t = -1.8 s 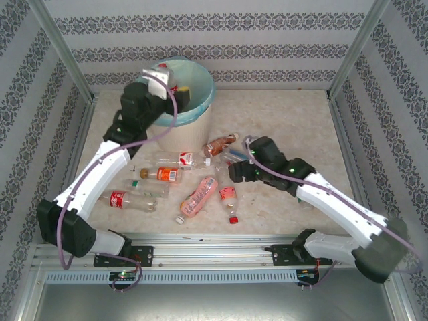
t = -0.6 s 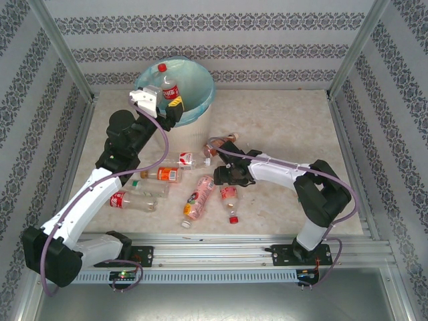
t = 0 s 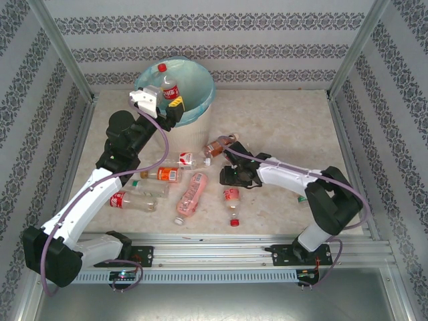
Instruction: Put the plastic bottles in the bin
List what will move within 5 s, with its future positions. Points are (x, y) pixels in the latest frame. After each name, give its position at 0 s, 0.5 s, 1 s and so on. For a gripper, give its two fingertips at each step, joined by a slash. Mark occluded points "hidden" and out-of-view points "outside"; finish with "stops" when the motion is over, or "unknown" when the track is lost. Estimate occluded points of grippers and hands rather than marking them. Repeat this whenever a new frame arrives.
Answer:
clear bottle with red cap and red label: (231, 195) (240, 187) (254, 174) (251, 160) (248, 162) (249, 162) (220, 124) (190, 86) (159, 56) (181, 82) (188, 97)
robot's left gripper: (163, 90)/(181, 98) (197, 114)/(208, 130) (232, 158)/(230, 177) (244, 179)/(239, 194) (249, 184)/(244, 195) (251, 185)/(248, 190) (252, 163)/(252, 170) (198, 75)/(205, 82) (141, 37)/(149, 37) (168, 60)/(174, 59) (183, 76)/(189, 77)
robot's right gripper: (224, 180)/(234, 181) (235, 170)/(243, 173) (252, 157)/(257, 163) (250, 145)/(254, 151) (246, 147)/(249, 152) (245, 146)/(249, 152) (255, 134)/(265, 153) (266, 132)/(276, 151) (265, 136)/(276, 154) (265, 137)/(276, 155) (259, 139)/(270, 157)

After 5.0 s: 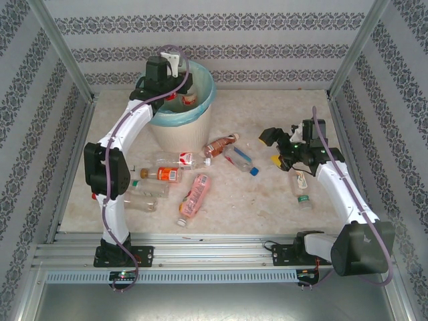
pink bottle with white cap: (195, 199) (195, 199) (195, 199) (195, 199) (195, 199) (195, 199) (195, 199) (199, 200) (203, 202) (207, 204) (212, 192)
robot's left gripper: (183, 76)/(189, 76) (184, 81)/(190, 82) (176, 67)/(190, 68) (165, 55)/(174, 56) (149, 84)/(165, 87) (150, 138)/(169, 162) (161, 149)/(174, 178) (161, 150)/(174, 180) (158, 147)/(172, 175) (143, 114)/(168, 136) (125, 103)/(154, 115)
robot's right gripper: (259, 139)/(270, 157) (258, 140)/(269, 158) (258, 141)/(269, 158) (251, 143)/(264, 159) (212, 169)/(230, 156) (210, 195)/(205, 170) (201, 202)/(191, 180) (202, 207)/(192, 186) (205, 206)/(197, 190) (214, 209)/(210, 197) (221, 210)/(220, 198)

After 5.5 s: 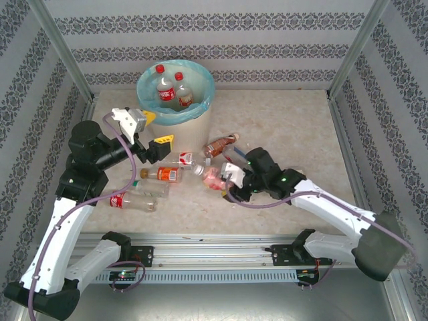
pink bottle with white cap: (218, 180) (219, 164) (211, 157) (201, 157) (191, 139) (184, 108) (188, 99) (192, 90) (192, 93) (192, 98) (192, 101)
robot's left gripper: (156, 117)/(173, 136) (185, 119)/(188, 133) (194, 130)/(193, 144) (192, 135)/(192, 144) (185, 127)/(186, 134) (142, 65)/(150, 69) (167, 44)/(174, 45) (187, 67)/(193, 69) (190, 84)/(195, 86) (191, 88)/(196, 89) (181, 67)/(194, 69)
robot's right gripper: (222, 194)/(225, 184) (219, 176)/(222, 165) (206, 172)/(208, 161) (196, 176)/(197, 166) (196, 177)/(201, 152) (212, 159)/(227, 132) (216, 165)/(231, 139) (221, 168)/(237, 143) (221, 170)/(236, 145) (219, 171)/(234, 146) (222, 158)/(242, 138)

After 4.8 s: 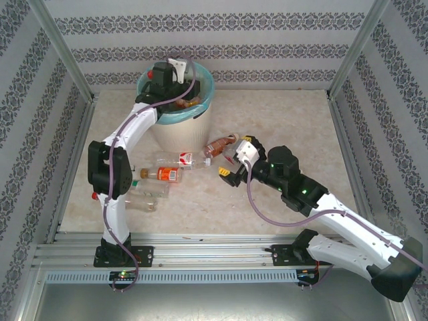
clear bottle with blue cap: (239, 159) (239, 160) (239, 161) (239, 162) (245, 167) (249, 159) (244, 151) (237, 152) (236, 152) (233, 138) (198, 92)
robot's left gripper: (186, 82)/(197, 84) (167, 49)/(182, 53) (157, 83)/(176, 94) (159, 119)/(179, 136) (157, 120)/(178, 138) (202, 132)/(211, 161) (236, 157)/(231, 181) (240, 164)/(236, 177) (240, 167)/(237, 174) (238, 163)/(238, 167) (210, 92)/(215, 97)
robot's right gripper: (220, 167)/(236, 144) (235, 140)/(259, 129) (233, 147)/(251, 140) (226, 158)/(240, 153) (231, 159)/(242, 157) (249, 139)/(256, 144) (241, 139)/(245, 146) (233, 141)/(237, 148) (232, 141)/(236, 148) (236, 132)/(245, 151) (258, 124)/(266, 143)

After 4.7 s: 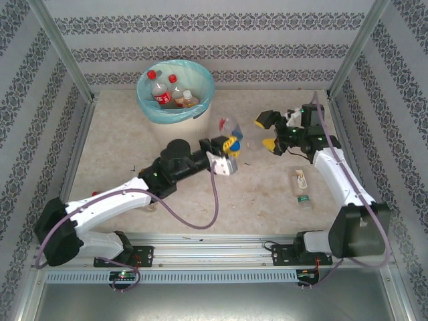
clear bottle with blue cap: (231, 132) (177, 65) (173, 88) (173, 101) (174, 106) hidden (175, 107) stops
small clear bottle with green neck band: (301, 188) (301, 188) (301, 188) (301, 188) (301, 188) (301, 188) (301, 188) (300, 188) (297, 190) (286, 183) (268, 171)
robot's left gripper: (236, 142)/(237, 147) (182, 65)/(188, 69) (166, 66)/(171, 67) (175, 90)/(179, 91) (170, 89)/(182, 93) (170, 73)/(181, 77) (203, 103)/(214, 113) (202, 110)/(213, 123) (203, 108)/(214, 120) (201, 106)/(213, 118) (205, 129)/(214, 145)
robot's right gripper: (254, 122)/(261, 141) (257, 126)/(266, 145) (254, 132)/(263, 150) (248, 136)/(259, 153) (246, 136)/(256, 152) (256, 139)/(272, 151) (286, 163)/(309, 171) (283, 174)/(305, 180) (282, 175)/(306, 182) (282, 181)/(296, 186) (264, 159)/(273, 167)

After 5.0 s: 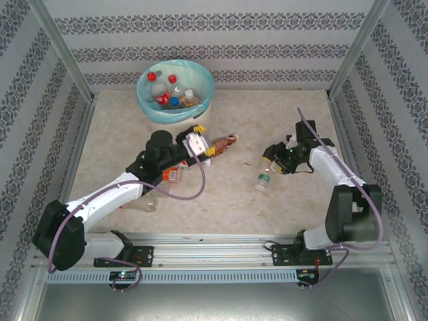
small clear bottle with green neck band: (268, 171) (249, 166) (230, 162) (225, 161) (226, 131) (217, 113) (205, 101) (195, 92) (195, 94) stops
robot's left gripper: (206, 130)/(214, 146) (232, 160)/(230, 180) (232, 168)/(228, 182) (230, 169)/(227, 176) (230, 149)/(231, 159) (178, 36)/(190, 43) (193, 72)/(201, 74) (186, 75)/(196, 77) (161, 69)/(175, 71) (152, 63)/(165, 65) (162, 104)/(178, 112)
robot's right gripper: (264, 159)/(272, 167) (231, 147)/(237, 155) (223, 144)/(229, 153) (220, 146)/(226, 155) (247, 132)/(256, 150) (263, 140)/(272, 158) (257, 151)/(267, 169) (244, 157)/(256, 174) (226, 153)/(239, 168) (221, 148)/(237, 160) (206, 144)/(227, 151)

